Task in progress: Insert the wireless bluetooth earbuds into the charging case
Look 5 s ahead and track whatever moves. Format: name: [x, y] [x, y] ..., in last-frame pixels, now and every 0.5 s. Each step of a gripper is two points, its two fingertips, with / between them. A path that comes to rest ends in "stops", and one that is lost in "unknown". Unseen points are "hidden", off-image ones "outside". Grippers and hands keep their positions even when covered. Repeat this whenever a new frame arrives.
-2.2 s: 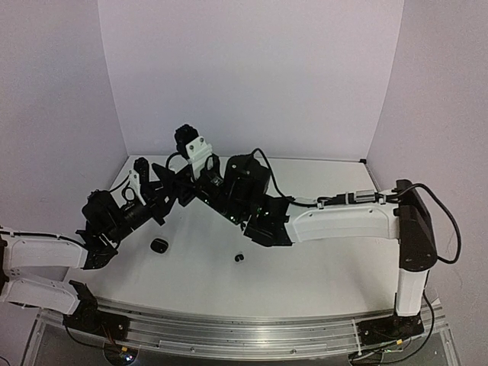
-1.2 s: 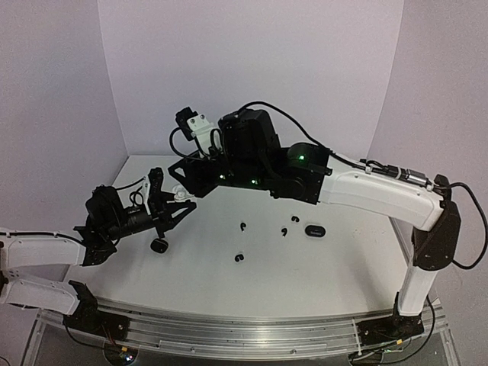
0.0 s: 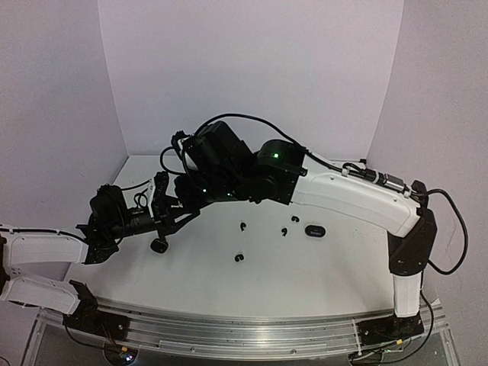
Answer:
white charging case: [186, 202] hidden hidden hidden hidden hidden hidden [195, 221] stops
robot's left gripper: [195, 205]/[197, 211] [195, 205]/[197, 210] [195, 206]/[198, 212] [199, 222]/[199, 229] [200, 233]/[198, 240] [200, 234]/[198, 241] [200, 231]/[199, 238] [200, 227]/[200, 235] [201, 227]/[200, 235] [200, 225]/[200, 234] [202, 220]/[202, 228]
robot's right gripper: [177, 193]/[186, 189] [180, 202]/[188, 199] [183, 202]/[187, 200] [187, 217]/[190, 215] [187, 227]/[190, 223] [180, 231]/[185, 220] [173, 226]/[182, 211] [198, 190]/[210, 183] [201, 196]/[214, 192] [197, 215]/[207, 212] [209, 195]/[223, 192]

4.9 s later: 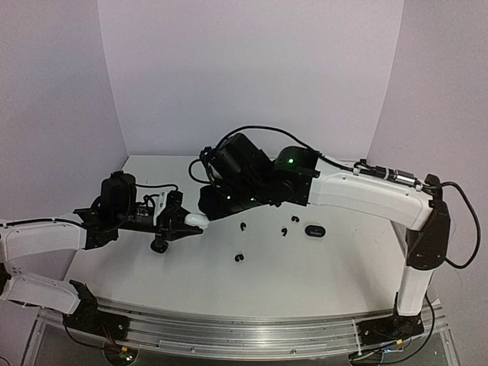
white charging case: [196, 222] [200, 204] [208, 193] [214, 183] [214, 182] [213, 180] [234, 182] [263, 185] [277, 192] [274, 199] [276, 197]
robot's left gripper: [202, 221]/[201, 230] [207, 210]/[207, 215] [221, 196]/[220, 200] [223, 191]/[222, 195] [223, 189]/[221, 192] [224, 188]/[221, 192] [224, 188]/[221, 204] [211, 204]/[217, 220] [210, 206]/[216, 224] [207, 207]/[213, 226] [207, 209]/[213, 228]
robot's right gripper: [201, 205]/[214, 202] [238, 167]/[255, 163] [226, 180]/[244, 169] [214, 188]/[229, 172] [219, 182]/[225, 175] [216, 183]/[219, 180] [232, 170]/[234, 168] [274, 171]/[276, 171] [278, 186]/[280, 186] [277, 198]/[278, 198] [279, 196]/[282, 197]

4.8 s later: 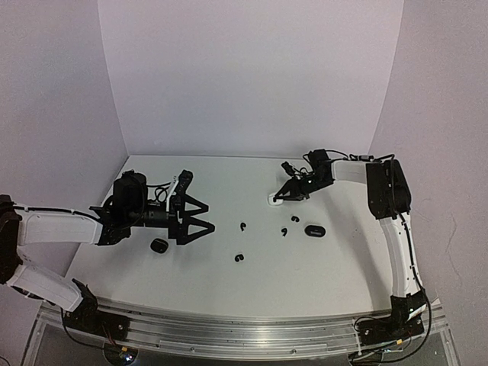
robot's right gripper: [278, 197]/[281, 198] [279, 194]/[284, 196] [287, 191]/[293, 192] [282, 204]/[283, 204] [279, 204]/[280, 204] [280, 204]/[280, 204] [281, 199]/[287, 199] [308, 222]/[316, 204] [317, 241]/[321, 225] [317, 239]/[319, 228] [316, 239]/[318, 229]

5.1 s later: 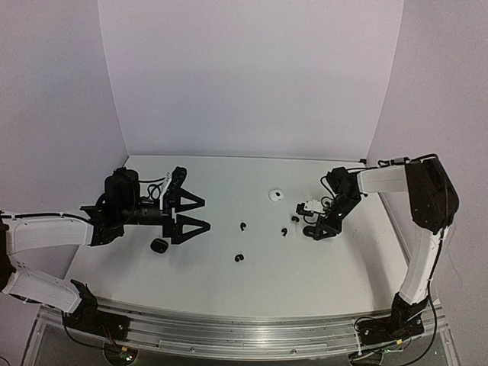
black oval charging case: [313, 231] [302, 217] hidden hidden [207, 160] [207, 164] [206, 179] [207, 189] [207, 187] [205, 183] [204, 181]
robot's left gripper: [203, 203]/[209, 226] [203, 204]/[209, 224] [205, 178]/[208, 192] [201, 162]/[206, 169] [201, 164]/[203, 167] [199, 166]/[201, 169] [199, 179]/[198, 187] [201, 187]/[199, 194] [201, 185]/[199, 192] [202, 178]/[199, 194] [205, 180]/[201, 193]
robot's right gripper: [316, 238]/[317, 230] [304, 223]/[306, 216] [240, 171]/[244, 158] [216, 174]/[219, 160] [210, 170]/[212, 157] [203, 181]/[211, 148] [222, 192]/[230, 159] [215, 201]/[217, 187] [213, 200]/[214, 195] [211, 194]/[212, 189] [211, 193]/[211, 187]

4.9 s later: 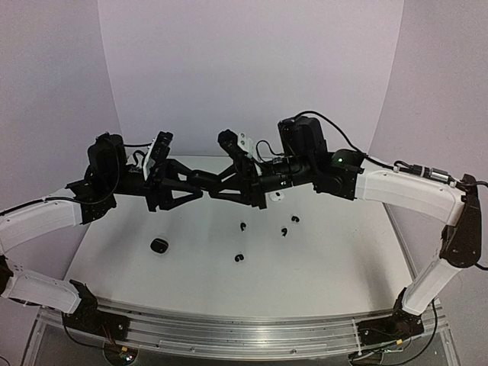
black oval charging case: [204, 181] [204, 180] [205, 184] [206, 188] [206, 192] [206, 197] [206, 196] [200, 203] stops
robot's left gripper: [205, 180]/[201, 193] [204, 181]/[203, 189] [204, 186]/[203, 193] [204, 191]/[202, 199] [203, 192]/[202, 200] [202, 201]/[201, 209] [202, 199]/[202, 207] [198, 209]/[198, 217] [194, 202]/[194, 210] stops
robot's right gripper: [211, 193]/[211, 187] [211, 192]/[211, 187] [210, 194]/[214, 178] [207, 186]/[212, 173] [206, 184]/[210, 173] [204, 195]/[208, 182] [201, 198]/[205, 182] [201, 144]/[212, 134] [259, 175]/[278, 177] [300, 202]/[311, 200] [296, 210]/[305, 206]

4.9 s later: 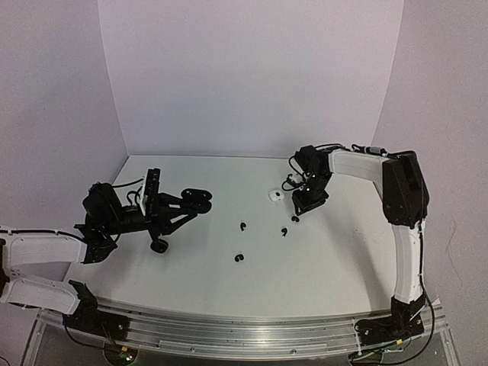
black oval charging case: [197, 201] [197, 202] [197, 202] [197, 202] [196, 201] [196, 201] [195, 198] [193, 188] [190, 178] [188, 172] [188, 171]
black earbud: [295, 219] [295, 219] [295, 219] [295, 219] [294, 221] [293, 222] [283, 216] [251, 188] [219, 159] [195, 150] [183, 164]
robot's left gripper: [194, 205]/[195, 212] [195, 205]/[196, 212] [195, 205]/[196, 212] [195, 205]/[196, 212] [195, 205]/[196, 212] [194, 205]/[195, 212] [193, 204]/[194, 211] [193, 202]/[194, 209] [191, 187]/[193, 193] [187, 176]/[190, 182] [187, 176]/[190, 182]
robot's right gripper: [298, 214]/[308, 209] [297, 212]/[305, 208] [296, 216]/[303, 212] [296, 218]/[301, 216] [294, 221]/[297, 220] [292, 223]/[295, 222] [293, 222]/[293, 222] [292, 210]/[292, 210] [250, 131]/[250, 131] [200, 153]/[200, 153] [195, 153]/[195, 153]

